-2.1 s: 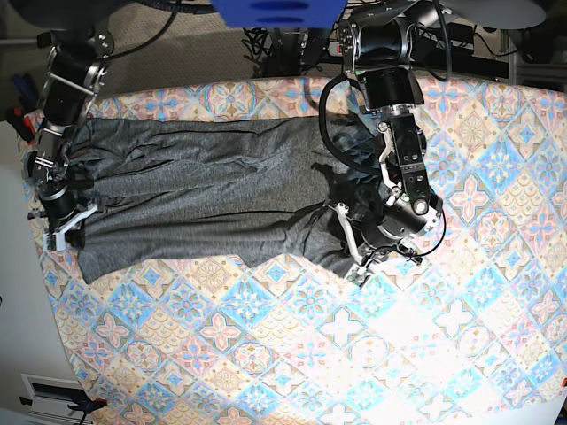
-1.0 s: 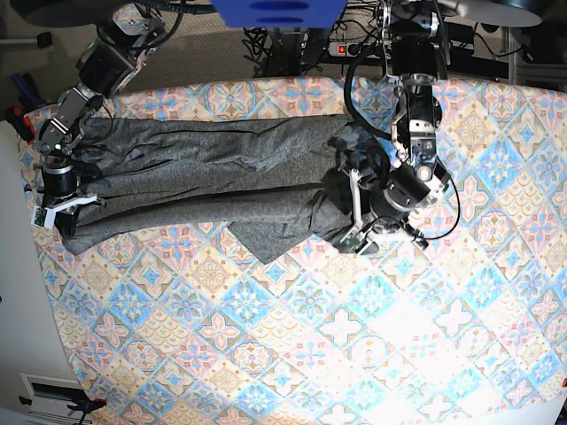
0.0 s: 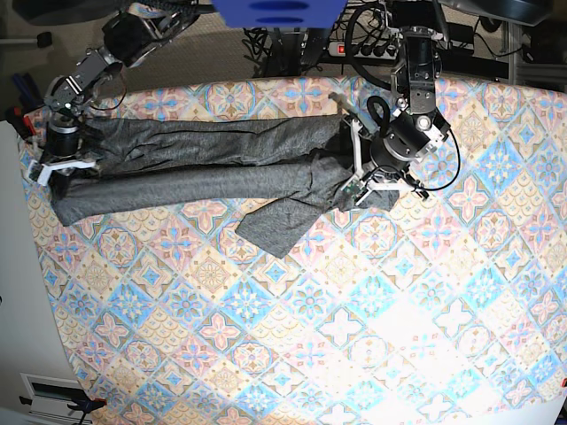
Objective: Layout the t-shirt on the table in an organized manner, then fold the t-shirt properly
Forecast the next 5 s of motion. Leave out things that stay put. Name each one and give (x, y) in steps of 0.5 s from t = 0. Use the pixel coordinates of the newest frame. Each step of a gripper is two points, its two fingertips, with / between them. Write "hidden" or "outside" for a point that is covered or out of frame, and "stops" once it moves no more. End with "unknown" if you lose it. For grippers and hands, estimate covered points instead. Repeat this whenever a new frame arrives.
robot's left gripper: (359, 186)/(357, 184) (361, 168)/(360, 166) (364, 156)/(359, 151) (357, 172)/(347, 161) (349, 175)/(337, 165) (372, 190)/(359, 182) stops
robot's right gripper: (56, 162)/(56, 162) (61, 141)/(61, 140) (70, 137)/(62, 131) (71, 141)/(60, 133) (50, 157)/(38, 149) (170, 208)/(154, 210) (246, 218)/(231, 224) (248, 191)/(234, 196) (229, 209)/(215, 213) (246, 205)/(233, 211) (260, 199)/(256, 202)

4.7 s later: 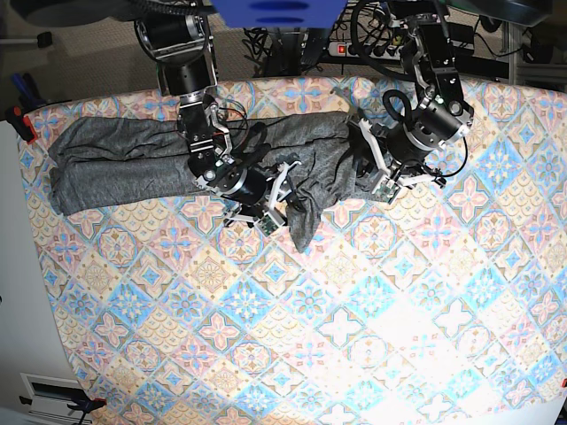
grey t-shirt: (225, 166) (225, 166) (223, 166) (219, 165) (216, 163) (213, 163) (210, 164) (209, 163) (213, 163) stops
robot's right gripper: (271, 196)/(258, 205) (258, 201)/(257, 201) (186, 238)/(185, 239) (122, 213)/(121, 213) (68, 180)/(66, 179) (24, 158)/(23, 157) outside outside (8, 149)/(7, 149) (53, 161)/(52, 160) (101, 161)/(100, 160)

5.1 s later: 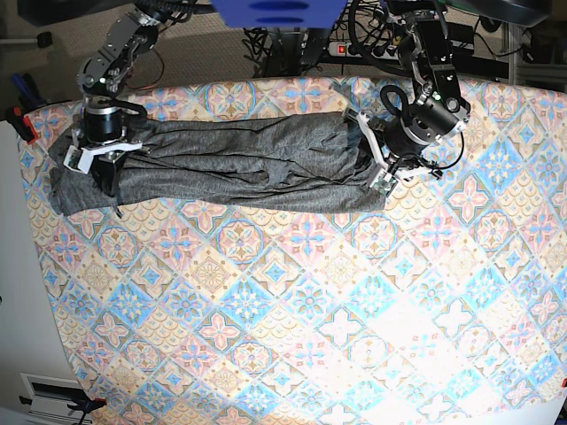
robot's left gripper: (370, 183)/(357, 175) (370, 183)/(357, 175) (360, 180)/(347, 171) (360, 182)/(348, 173) (361, 185)/(348, 177) (358, 185)/(346, 176) (353, 184)/(340, 175) (354, 183)/(342, 174) stops
robot's right gripper: (102, 162)/(99, 161) (111, 160)/(89, 154) (114, 157)/(85, 149) (61, 176)/(41, 161) (63, 161)/(50, 145) (58, 149)/(49, 132) (83, 149)/(66, 135) (96, 138)/(78, 128) (78, 137)/(61, 124) (52, 153)/(37, 139) (60, 146)/(43, 134)

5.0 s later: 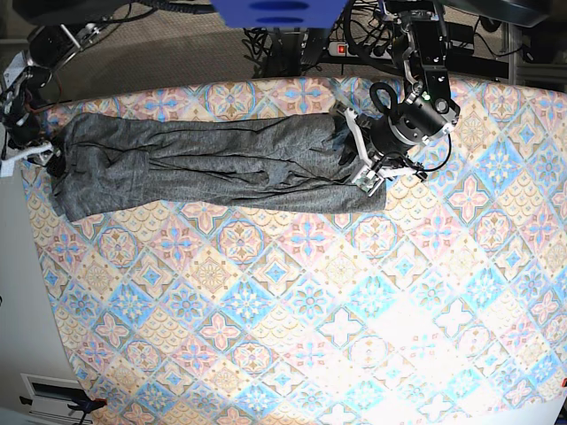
grey t-shirt: (218, 163) (221, 164) (221, 164) (218, 166) (209, 171) (207, 173) (213, 173) (220, 173) stops
robot's right gripper: (60, 146)/(43, 134) (106, 147)/(82, 143) (95, 141)/(93, 141) (81, 146)/(79, 145) (49, 173)/(46, 173) (93, 163)/(90, 163) (103, 163)/(100, 163) (141, 162)/(138, 162) (167, 154)/(164, 155) (183, 145)/(158, 157) (182, 140)/(166, 147)

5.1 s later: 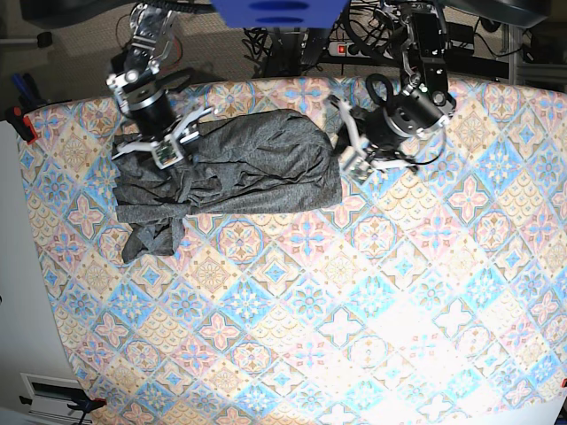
grey t-shirt: (222, 173) (222, 173) (222, 173) (222, 173) (222, 173) (222, 173) (217, 173) (203, 173) (201, 175) (242, 187) (241, 186)
robot's left gripper: (343, 171)/(330, 162) (342, 174)/(320, 151) (371, 161)/(357, 158) (329, 173)/(313, 168) (373, 179)/(348, 166) (361, 172)/(337, 168) (313, 178)/(288, 172) (263, 164)/(240, 155) (269, 172)/(267, 171) (354, 203)/(352, 203) (324, 210)/(321, 209)
robot's right gripper: (168, 149)/(152, 156) (136, 155)/(107, 160) (133, 153)/(104, 158) (120, 147)/(92, 151) (119, 148)/(91, 152) (120, 148)/(91, 152) (104, 141)/(75, 142) (104, 141)/(76, 143) (96, 136)/(67, 137) (90, 150)/(62, 149) (89, 152)/(61, 152)

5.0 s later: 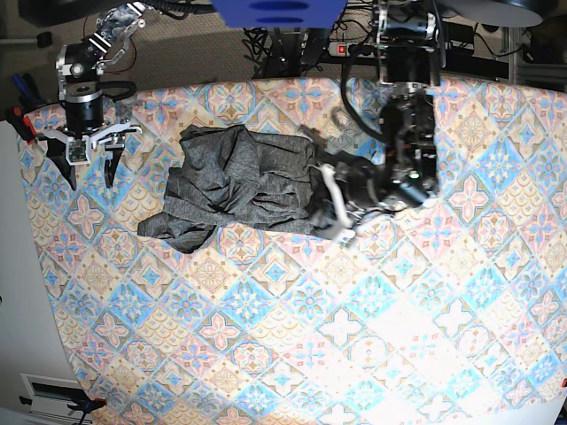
grey t-shirt: (241, 186) (223, 184) (218, 184) (218, 183) (217, 182) (217, 182) (211, 182) (213, 183) stops
robot's left gripper: (324, 210)/(321, 209) (239, 196)/(236, 194) (215, 193)/(213, 191) (183, 195)/(165, 179) (167, 219)/(151, 205) (234, 208)/(219, 196) (185, 240)/(171, 229) (181, 226)/(179, 225) (299, 227)/(299, 227) (330, 199)/(329, 198) (346, 166)/(345, 166)
robot's right gripper: (89, 152)/(61, 152) (89, 151)/(61, 151) (89, 151)/(61, 151) (89, 151)/(61, 151) (90, 150)/(61, 149) (90, 150)/(61, 149) (87, 146)/(59, 145) (88, 147)/(60, 146) (149, 183)/(149, 183) (211, 148)/(211, 148) (160, 192)/(160, 192)

